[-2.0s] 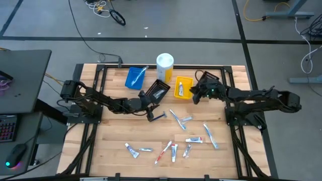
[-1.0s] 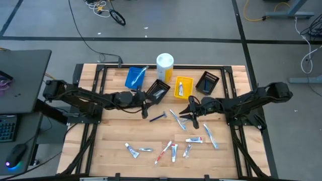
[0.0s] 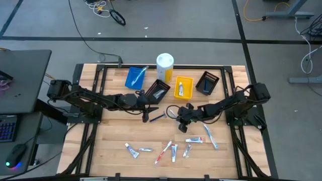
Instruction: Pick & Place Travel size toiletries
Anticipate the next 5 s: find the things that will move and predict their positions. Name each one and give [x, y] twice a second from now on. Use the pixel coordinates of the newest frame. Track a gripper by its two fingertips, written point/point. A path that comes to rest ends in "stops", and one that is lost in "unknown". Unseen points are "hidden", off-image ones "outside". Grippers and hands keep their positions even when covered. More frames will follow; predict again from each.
wrapped blue toothbrush: [178, 120] [173, 115] [168, 110] [165, 107] [164, 106] [162, 108] [160, 106] [159, 99] [144, 87] [141, 79] [141, 74]
robot's left gripper: [158, 103]/[159, 108] [158, 103]/[159, 108] [158, 103]/[159, 108] [160, 99]/[161, 104] [158, 103]/[159, 108] [158, 104]/[158, 109] [158, 107]/[158, 108] [155, 103]/[155, 104] [139, 88]/[139, 89] [131, 82]/[132, 83] [135, 78]/[136, 79]
robot's right gripper: [176, 120]/[177, 117] [175, 120]/[175, 119] [171, 114]/[171, 114] [165, 104]/[165, 104] [167, 107]/[167, 106] [165, 108]/[165, 108] [165, 107]/[165, 106] [166, 106]/[166, 104] stops

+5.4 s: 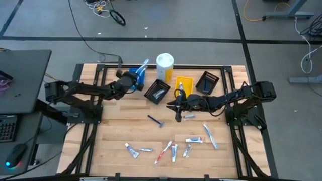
wrapped blue toothbrush: [141, 69] [140, 74] [139, 75] [138, 75] [138, 75] [138, 75] [137, 75] stops
robot's left gripper: [137, 72]/[137, 73] [135, 77]/[136, 78] [134, 80]/[136, 80] [133, 79]/[135, 80] [137, 77]/[140, 80] [139, 74]/[141, 76] [140, 72]/[143, 74] [140, 75]/[140, 75] [140, 71]/[140, 72] [135, 73]/[136, 73] [134, 73]/[138, 74]

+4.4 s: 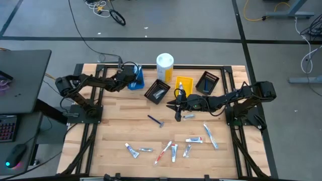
robot's left gripper: [135, 73]/[136, 73] [134, 72]/[137, 73] [136, 74]/[140, 76] [137, 75]/[141, 77] [137, 75]/[141, 78] [138, 76]/[141, 78] [140, 73]/[143, 76] [151, 91]/[151, 95] [152, 100]/[152, 104] stops

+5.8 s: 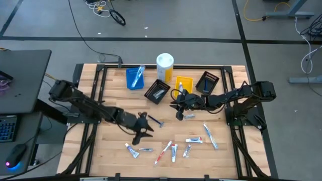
silver nail clipper: [146, 149] [146, 149] [146, 149] [146, 149] [149, 141] [154, 115] [156, 95] [155, 91] stops
robot's left gripper: [154, 132]/[152, 137] [152, 146]/[151, 151] [149, 146]/[148, 151] [148, 147]/[148, 151] [150, 142]/[150, 144] [157, 110]/[158, 112] [158, 92]/[159, 94] [159, 89]/[160, 91] stops
robot's right gripper: [170, 106]/[171, 103] [170, 106]/[171, 103] [170, 106]/[171, 103] [169, 105]/[170, 103] [170, 104]/[171, 101] [170, 105]/[171, 102] [170, 106]/[171, 103] [170, 103]/[171, 99] [170, 106]/[171, 101] [176, 123]/[175, 119] [192, 142]/[192, 137]

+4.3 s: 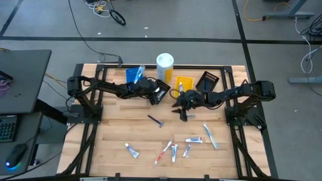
small toothpaste tube: [194, 140] [194, 140] [194, 140] [194, 139] [191, 126] [188, 103] [186, 89] stops
robot's right gripper: [172, 112]/[172, 107] [186, 138]/[185, 134] [194, 142]/[193, 137] [194, 142]/[193, 137] [187, 135]/[187, 132] [185, 89]/[187, 87] [182, 87]/[184, 85] [180, 90]/[181, 88] [181, 89]/[183, 87] stops

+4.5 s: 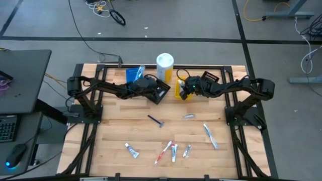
robot's left gripper: [162, 86]/[164, 89] [162, 86]/[164, 89] [162, 86]/[164, 89] [162, 86]/[164, 89] [162, 86]/[164, 89] [162, 86]/[164, 89] [162, 86]/[164, 89] [163, 112]/[162, 116] [160, 118]/[158, 122] [156, 118]/[156, 121] [156, 119]/[156, 121]
robot's right gripper: [182, 87]/[184, 85] [181, 87]/[183, 85] [181, 88]/[183, 86] [180, 89]/[185, 85] [179, 88]/[184, 84] [170, 105]/[172, 99] [173, 121]/[175, 114] [173, 118]/[175, 111] stops

